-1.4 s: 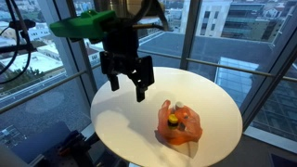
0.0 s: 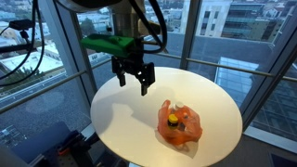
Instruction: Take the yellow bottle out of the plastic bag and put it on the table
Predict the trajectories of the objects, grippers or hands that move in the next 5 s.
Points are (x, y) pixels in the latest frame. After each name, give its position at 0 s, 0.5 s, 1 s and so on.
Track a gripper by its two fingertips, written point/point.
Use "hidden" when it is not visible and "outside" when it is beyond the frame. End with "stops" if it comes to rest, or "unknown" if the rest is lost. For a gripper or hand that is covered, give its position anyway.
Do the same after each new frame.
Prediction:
gripper: (143, 96)/(123, 87) (155, 102)/(138, 92) (169, 110)/(154, 98) (178, 119)/(165, 105) (181, 124)/(169, 109) (181, 128)/(170, 112) (179, 128)/(169, 113) (178, 127)/(169, 113) (179, 128)/(171, 114) (179, 127)/(175, 120) (179, 124)/(174, 117)

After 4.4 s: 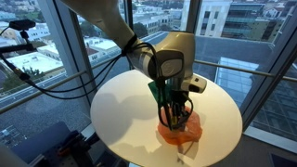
yellow bottle: (174, 125) (174, 123) (171, 117) (166, 107) (151, 95) (138, 94) (137, 101) (136, 106) stops
gripper: (179, 127)/(174, 119) (179, 125)/(175, 118) (177, 118)/(173, 112) (173, 104)/(169, 98) (156, 87)/(151, 83) (140, 90)/(135, 88) (139, 98)/(134, 96) (141, 101)/(135, 98) (143, 101)/(133, 96) (143, 97)/(130, 92) (145, 83)/(127, 78)

